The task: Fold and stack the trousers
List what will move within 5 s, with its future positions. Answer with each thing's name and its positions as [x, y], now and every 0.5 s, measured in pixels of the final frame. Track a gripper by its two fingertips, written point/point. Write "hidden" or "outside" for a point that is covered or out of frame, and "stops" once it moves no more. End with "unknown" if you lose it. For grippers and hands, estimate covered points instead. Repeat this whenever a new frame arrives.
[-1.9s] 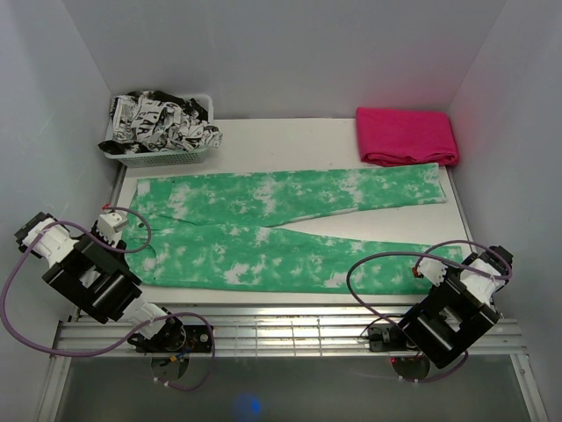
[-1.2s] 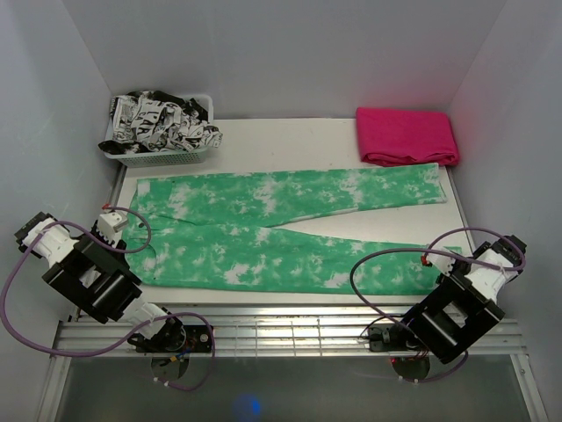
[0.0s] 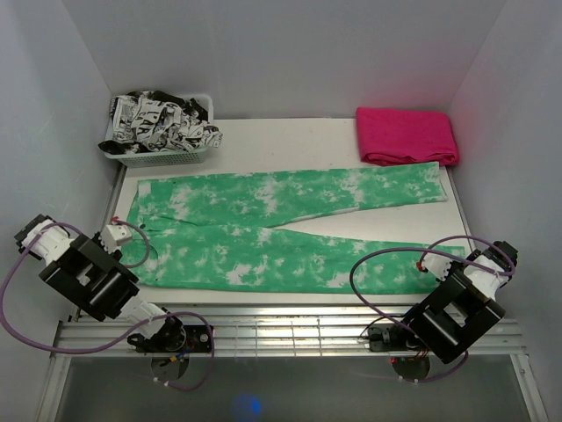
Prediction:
green tie-dye trousers: [278, 230] [278, 230] [278, 230] [278, 230] [278, 230] [279, 220] [281, 202] [278, 197] stops
robot's left gripper: [111, 264]/[118, 275] [124, 283]/[129, 293] [123, 277]/[129, 288] [122, 268]/[129, 280] [130, 274]/[130, 275] [124, 258]/[125, 260] [118, 215]/[119, 217] [134, 177]/[135, 178] [145, 175]/[146, 176] [147, 179]/[148, 179] [131, 176]/[148, 184]
robot's right gripper: [462, 289]/[462, 289] [461, 289]/[461, 289] [460, 289]/[460, 289] [460, 288]/[460, 288] [462, 285]/[462, 285] [475, 248]/[475, 248] [474, 200]/[474, 200] [468, 178]/[468, 178] [456, 174]/[456, 174] [451, 165]/[451, 165] [452, 172]/[467, 157]

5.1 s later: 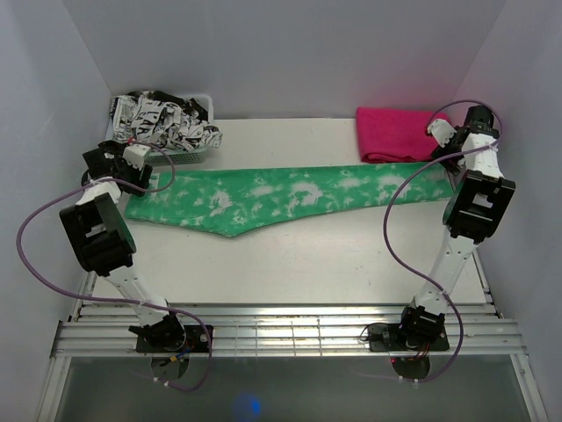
green tie-dye trousers: [273, 196] [273, 196] [270, 200] [255, 218] [253, 220] [253, 220] [250, 221] [277, 222] [264, 222] [261, 222] [254, 222]
robot's left gripper: [131, 176]/[148, 184] [139, 182]/[157, 184] [149, 205]/[163, 200] [128, 228]/[144, 223] [133, 218]/[150, 216] [135, 211]/[152, 209] [133, 202]/[152, 200] [146, 192]/[166, 196] [161, 210]/[180, 212] [167, 227]/[183, 222] [168, 227]/[183, 222]
robot's right gripper: [452, 172]/[467, 157] [433, 176]/[448, 169] [416, 201]/[428, 199] [424, 236]/[436, 236] [439, 205]/[456, 209] [418, 202]/[433, 210] [420, 209]/[420, 209] [459, 201]/[459, 201] [406, 179]/[406, 179] [328, 175]/[328, 175] [286, 195]/[286, 195]

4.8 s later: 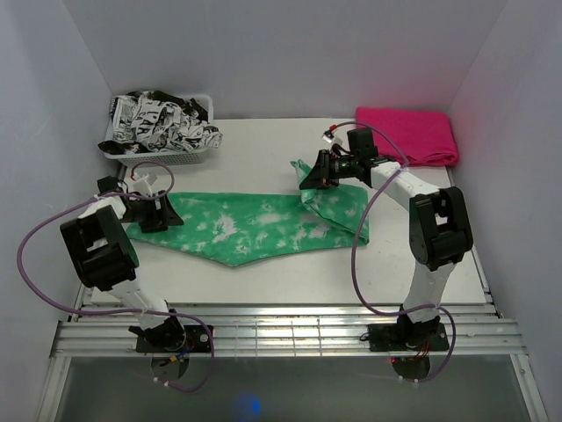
robot's left gripper: [168, 227]/[183, 222] [168, 227]/[183, 222] [168, 227]/[183, 222] [171, 223]/[186, 221] [250, 198]/[258, 208] [271, 225]/[280, 223] [246, 205]/[257, 209] [254, 198]/[262, 201] [271, 208]/[279, 204] [268, 217]/[274, 219] [269, 242]/[277, 241]
robot's right gripper: [300, 187]/[300, 187] [276, 204]/[276, 204] [265, 223]/[266, 223] [252, 211]/[264, 215] [322, 206]/[327, 208] [333, 226]/[338, 232] [355, 217]/[362, 220] [354, 221]/[360, 227] [333, 206]/[340, 212] [333, 202]/[341, 208] [334, 228]/[340, 234]

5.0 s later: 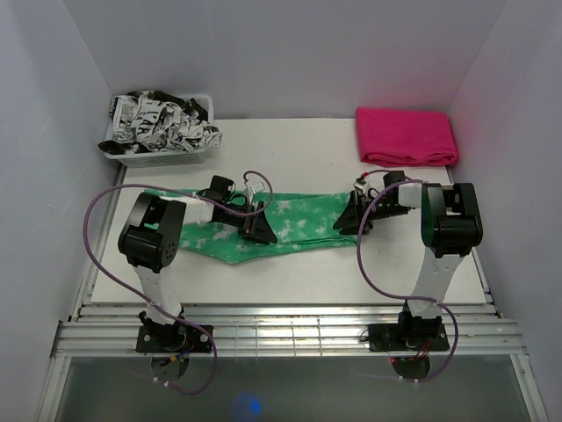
green tie-dye trousers: [247, 224] [247, 224] [247, 224] [253, 223] [298, 215] [306, 212] [299, 211] [289, 213] [280, 217] [271, 219] [267, 220]
robot's left gripper: [269, 242]/[277, 240] [263, 210]/[271, 212] [235, 202]/[244, 202] [212, 197]/[221, 194] [178, 206]/[194, 204] [197, 219]/[205, 217] [215, 233]/[215, 233] [217, 232]/[217, 232] [218, 234]/[218, 234] stops
robot's right gripper: [333, 228]/[339, 234] [360, 207]/[367, 209] [355, 223]/[362, 230] [353, 222]/[353, 222] [402, 203]/[402, 203] [404, 189]/[404, 189] [369, 166]/[369, 166] [306, 178]/[306, 178] [263, 194]/[263, 194] [237, 209]/[237, 209] [227, 225]/[227, 225]

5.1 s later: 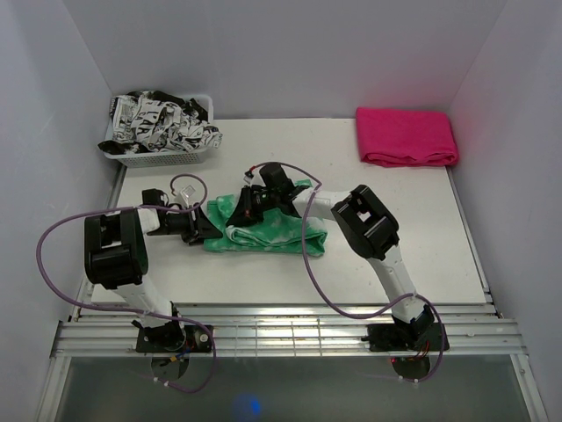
robot's left gripper: [216, 238]/[222, 233] [200, 222]/[209, 215] [215, 226]/[224, 219] [226, 230]/[230, 227] [230, 226]/[233, 224] [229, 220]/[229, 219] [221, 227]/[221, 227] [201, 219]/[210, 215] [221, 236]/[229, 233] [227, 226]/[232, 220] [260, 193]/[269, 213]
robot's right gripper: [226, 226]/[226, 226] [219, 204]/[226, 208] [320, 215]/[340, 211] [330, 248]/[348, 240] [314, 252]/[332, 240] [330, 236]/[330, 236] [331, 236]/[331, 236] [309, 232]/[325, 215] [279, 224]/[289, 215] [294, 243]/[305, 237] [340, 215]/[354, 222]

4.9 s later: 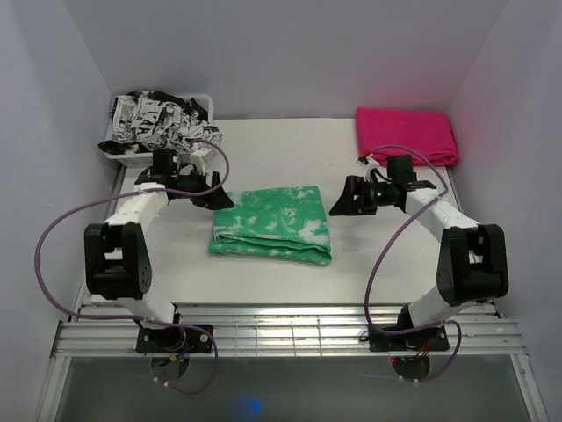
green tie-dye trousers: [271, 224] [271, 224] [273, 222] [275, 222] [277, 222] [292, 196] [316, 153] [351, 122] [372, 110] [387, 110] [394, 110]
robot's left gripper: [223, 201]/[235, 205] [294, 240]/[291, 264] [297, 244]/[297, 244] [301, 241]/[301, 241] [302, 237]/[302, 237] [295, 223]/[299, 238] [248, 181]/[267, 202] [244, 189]/[264, 210] [244, 193]/[263, 213] stops
robot's right gripper: [329, 213]/[343, 214] [346, 229]/[357, 242] [346, 230]/[356, 245] [322, 229]/[330, 246] [314, 223]/[321, 240] [308, 215]/[309, 216] [337, 148]/[339, 148] [376, 114]/[379, 113] [390, 112]/[393, 110] [411, 113]/[413, 111] [414, 108]/[417, 107]

